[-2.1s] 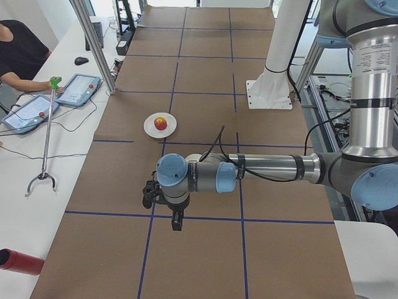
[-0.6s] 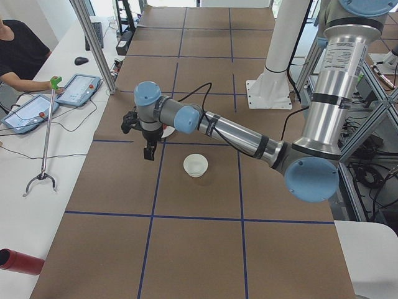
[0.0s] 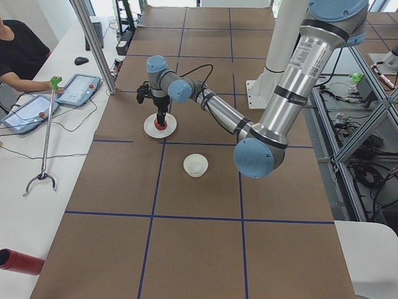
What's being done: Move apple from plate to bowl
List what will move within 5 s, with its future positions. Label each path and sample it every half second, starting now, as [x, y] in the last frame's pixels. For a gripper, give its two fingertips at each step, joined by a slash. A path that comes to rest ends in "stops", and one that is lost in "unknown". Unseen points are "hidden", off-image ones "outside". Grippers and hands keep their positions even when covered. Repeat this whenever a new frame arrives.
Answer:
red-yellow apple: [160, 123] [160, 123] [160, 123] [160, 123] [159, 122] [156, 120] [152, 117] [162, 126] [178, 142] [192, 156] [192, 159]
black robot gripper: [160, 125]/[162, 119] [160, 125]/[162, 118] [159, 125]/[161, 119] [158, 126]/[159, 120] [156, 126]/[158, 119] [153, 124]/[155, 117] [151, 122]/[153, 115] [162, 133]/[163, 125] [180, 150]/[181, 142] [195, 165]/[196, 155] [196, 166]/[196, 157]

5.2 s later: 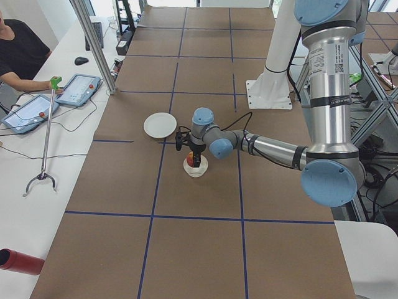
black robot gripper: [197, 167]/[197, 158] [197, 169]/[197, 160] [197, 170]/[197, 161] [184, 165]/[185, 157] [168, 159]/[170, 151] [160, 164]/[162, 156] [167, 195]/[169, 185] [174, 226]/[175, 215] [176, 232]/[178, 221] [178, 233]/[179, 222] [180, 234]/[181, 223]

